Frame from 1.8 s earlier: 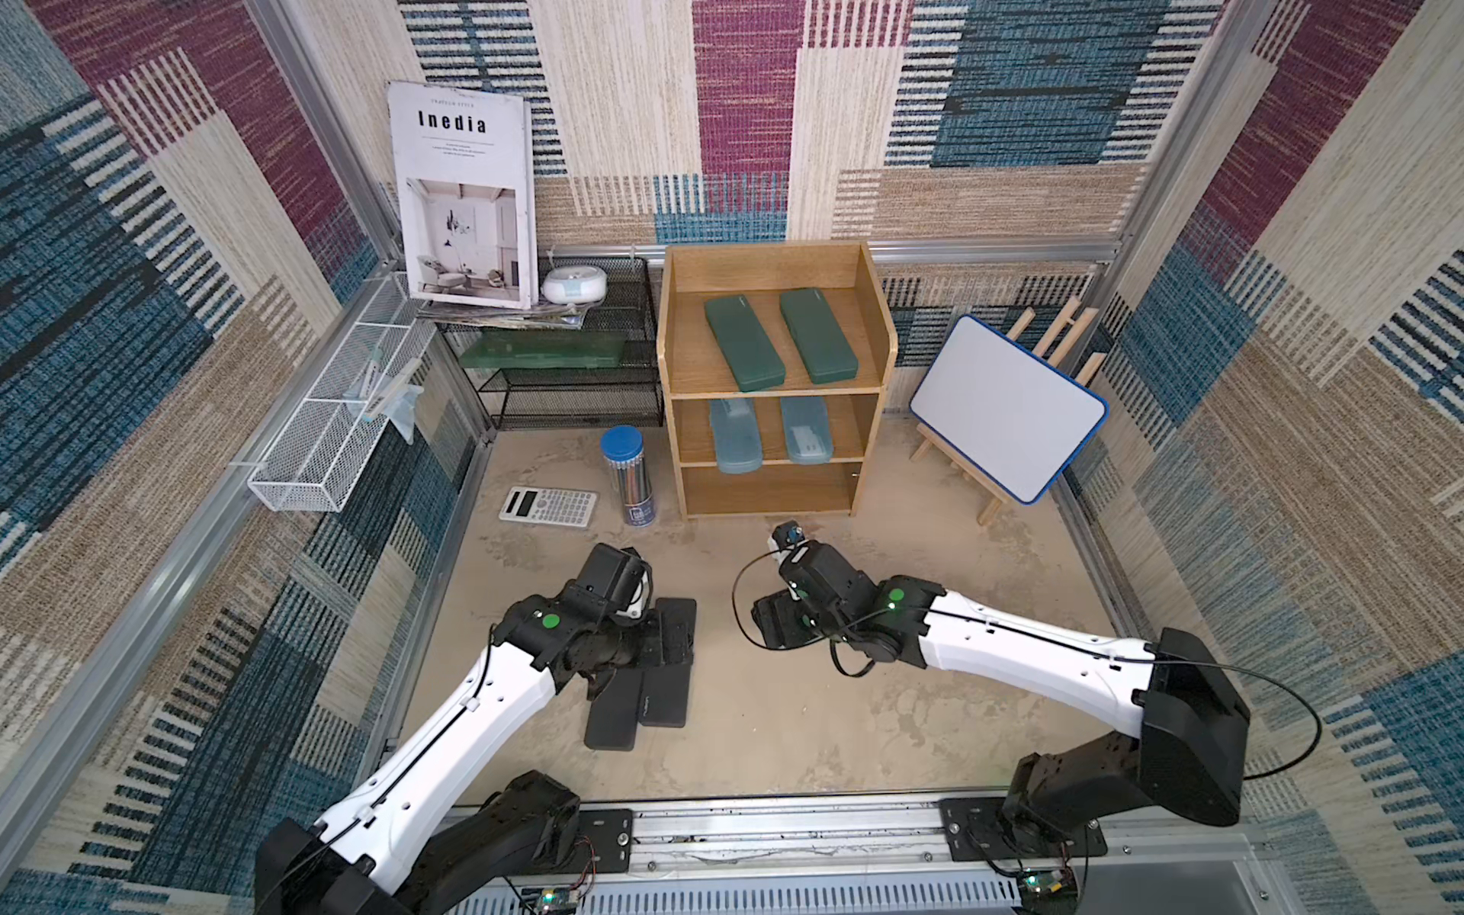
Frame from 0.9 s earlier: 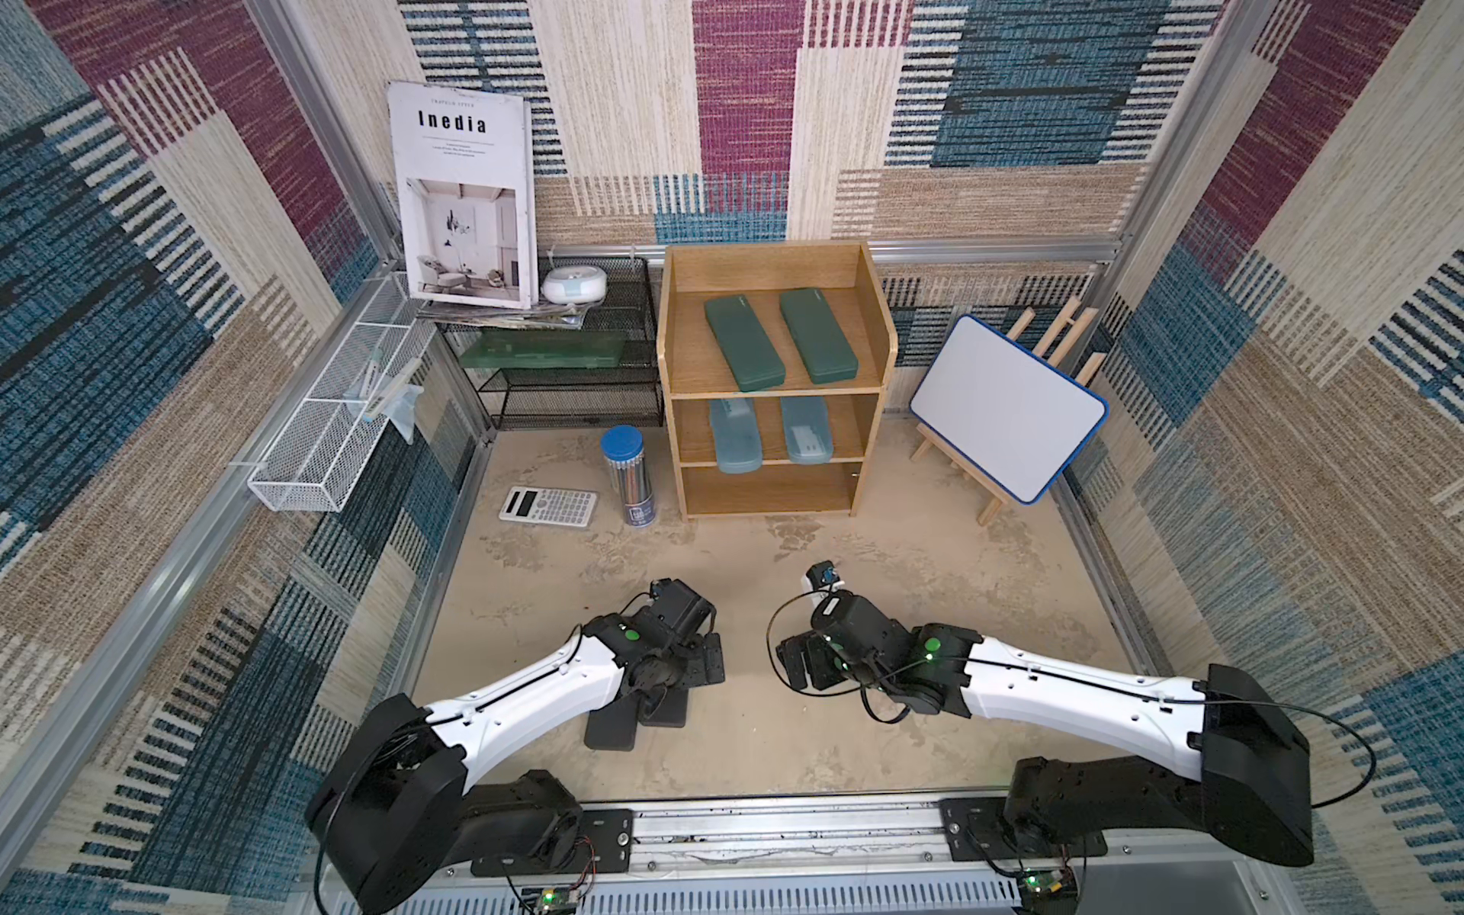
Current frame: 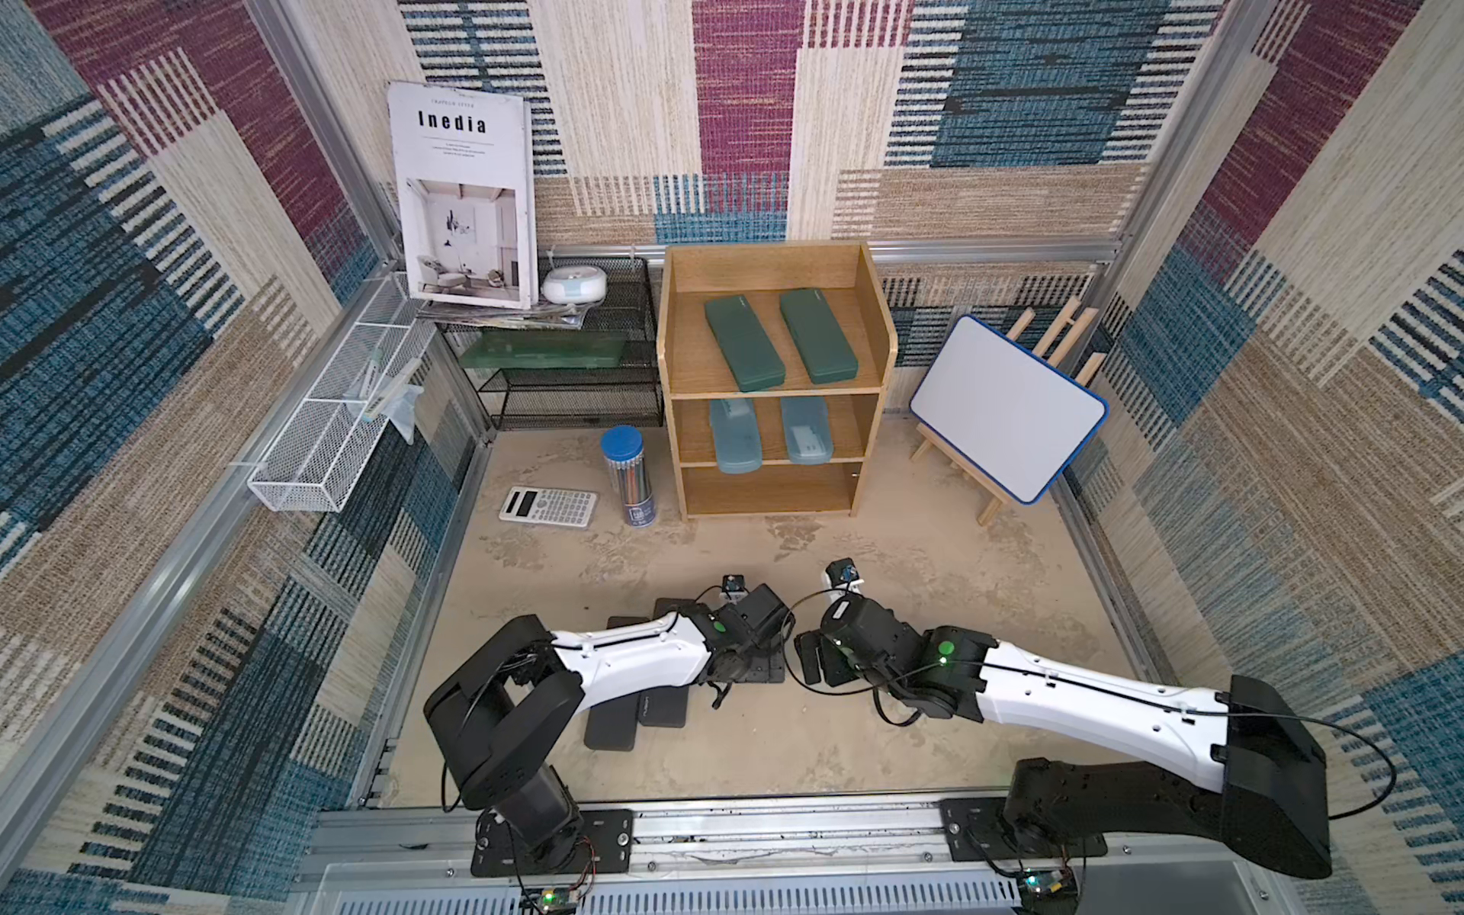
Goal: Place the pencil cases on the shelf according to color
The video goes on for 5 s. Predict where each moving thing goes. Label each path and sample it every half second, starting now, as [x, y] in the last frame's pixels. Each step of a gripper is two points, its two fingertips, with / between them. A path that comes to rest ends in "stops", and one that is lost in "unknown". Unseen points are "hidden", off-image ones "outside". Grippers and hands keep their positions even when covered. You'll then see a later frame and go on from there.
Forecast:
black pencil case: [668, 661] [668, 661] [668, 661] [679, 665] [689, 670] [731, 671] [745, 666] [744, 666] [757, 669] [791, 611] [808, 531]
robot's left gripper: [712, 659]/[772, 658] [673, 656]/[736, 653] [641, 666]/[702, 659] [654, 664]/[713, 657] [665, 678]/[724, 670] [717, 676]/[777, 668] [625, 639]/[687, 623] [567, 662]/[630, 637] [570, 661]/[630, 634] [583, 654]/[642, 628] [610, 647]/[666, 625]
robot's right gripper: [796, 644]/[854, 626] [801, 642]/[859, 626] [794, 644]/[852, 627] [795, 646]/[852, 629] [796, 646]/[854, 630] [816, 639]/[877, 629] [775, 669]/[832, 662] [725, 715]/[785, 704] [736, 720]/[783, 709] [777, 674]/[821, 669] [791, 577]/[830, 574]

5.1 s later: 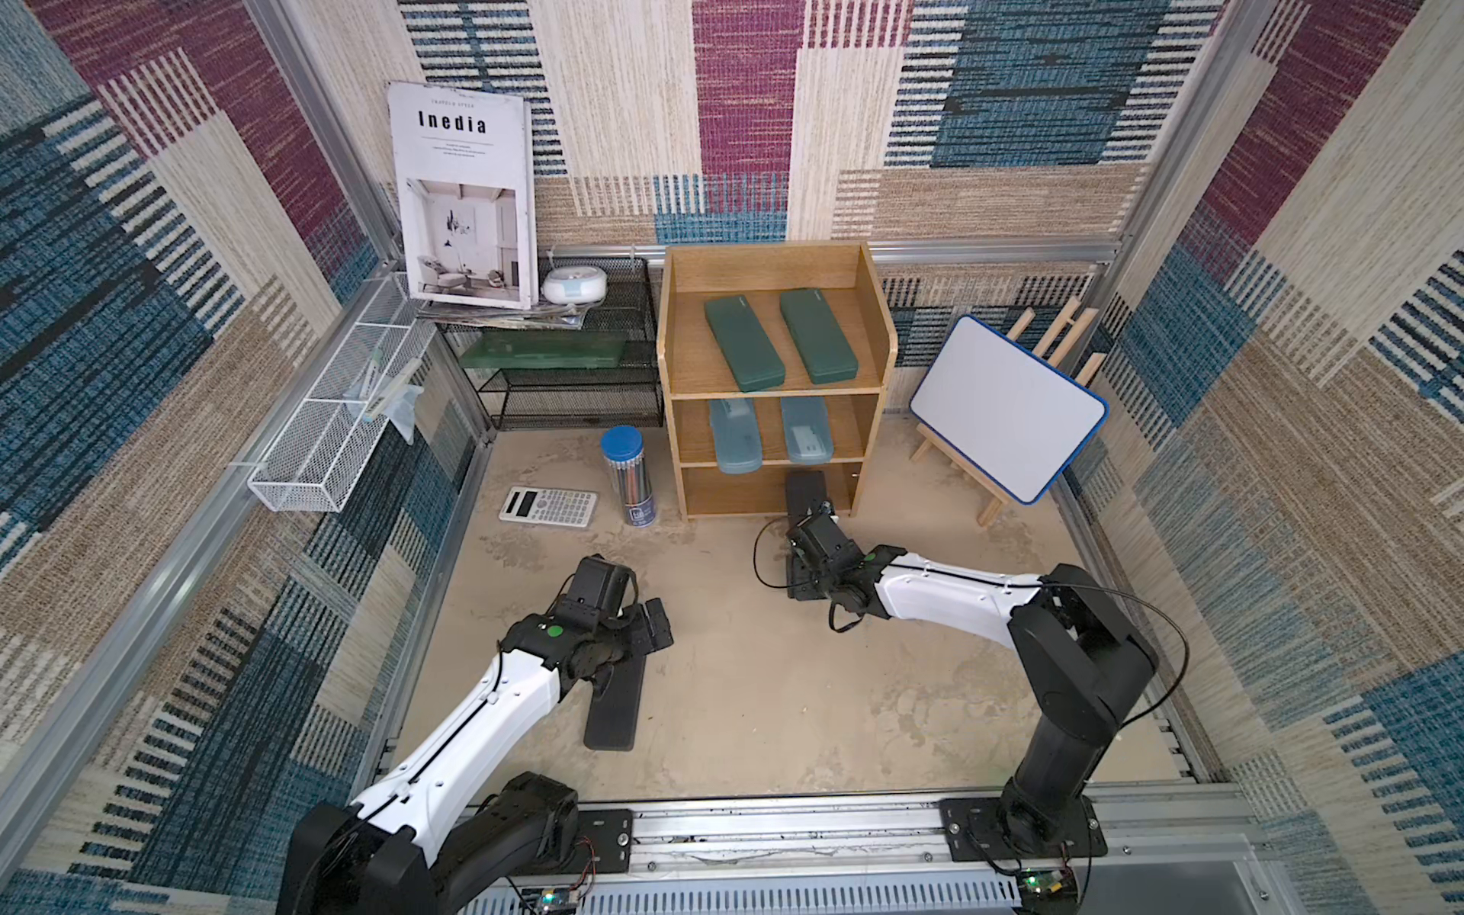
black pencil case: [618, 682] [618, 682] [618, 682] [618, 682] [618, 682] [654, 674] [685, 662] [691, 657] [694, 656] [701, 655] [744, 590]
robot's left gripper: [610, 647]/[667, 625] [611, 647]/[668, 626] [600, 646]/[659, 625] [591, 677]/[649, 652] [592, 692]/[650, 666] [612, 702]/[670, 679] [664, 660]/[725, 645] [571, 671]/[631, 641] stops
robot's right gripper: [792, 572]/[831, 569] [794, 546]/[832, 543] [799, 531]/[846, 528] [807, 561]/[827, 559] [804, 538]/[824, 536] [817, 570]/[851, 566] [809, 601]/[860, 589] [714, 674]/[760, 638] [696, 708]/[740, 665] [703, 705]/[740, 670] [747, 638]/[787, 624]

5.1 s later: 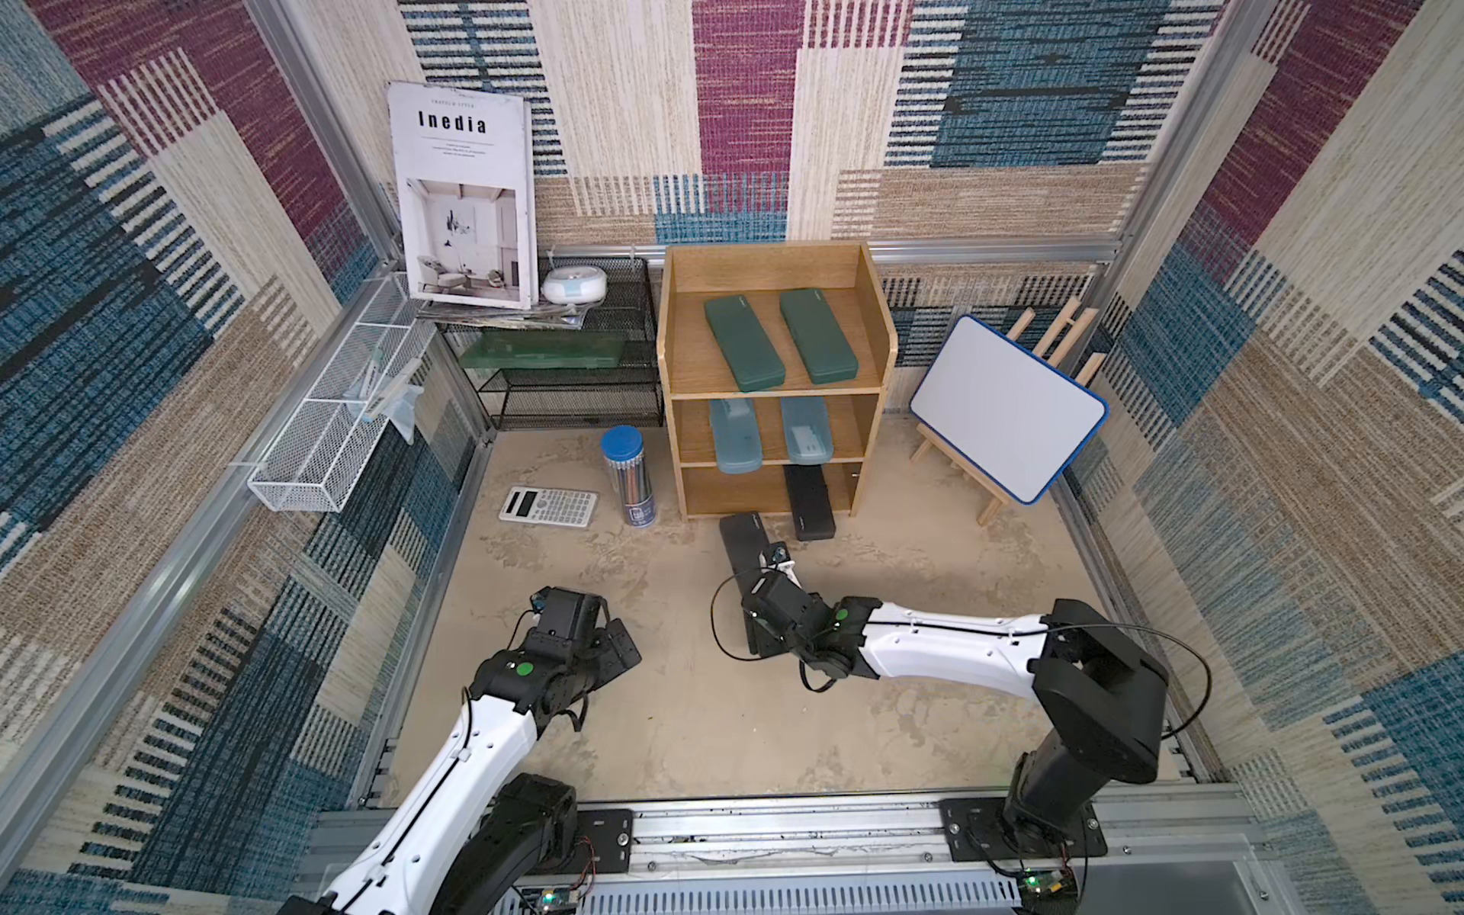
black pencil case: [755, 574] [743, 526] [735, 523] [734, 524] [733, 516] [728, 499] stops
robot's left gripper: [572, 680]/[627, 644] [583, 670]/[638, 637] [593, 665]/[648, 636] [592, 660]/[647, 630] [592, 664]/[647, 635] [593, 663]/[647, 634] [593, 659]/[648, 631] [577, 639]/[635, 611] [533, 612]/[597, 586] [520, 588]/[584, 572] [536, 567]/[596, 557]
robot's right gripper: [749, 620]/[789, 610] [731, 566]/[770, 565] [720, 560]/[767, 561] [744, 588]/[786, 585] [740, 586]/[760, 584] [732, 551]/[752, 550] [724, 534]/[744, 533] [730, 547]/[768, 543] [822, 559]/[884, 555] [966, 549]/[1034, 563] [987, 558]/[1051, 576]

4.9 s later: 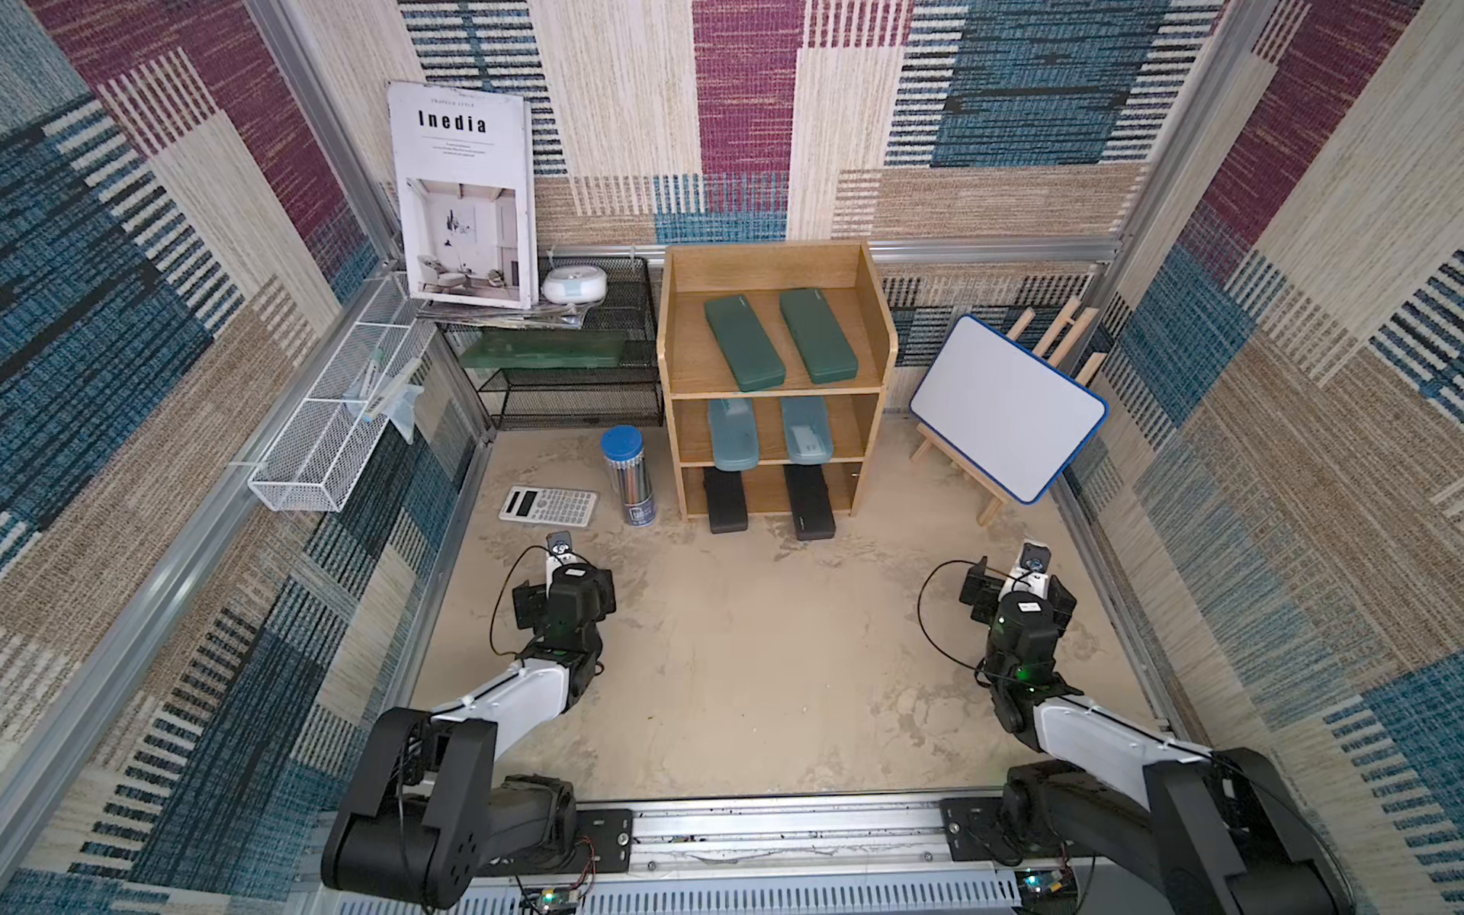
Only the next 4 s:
robot's left gripper: [529, 584]/[590, 572] [541, 568]/[599, 560] [543, 557]/[601, 549] [543, 557]/[601, 549] [543, 557]/[601, 549] [543, 557]/[601, 549] [547, 556]/[605, 549] stops
robot's right gripper: [986, 560]/[1051, 578] [976, 533]/[1039, 548] [967, 534]/[1028, 543] stops

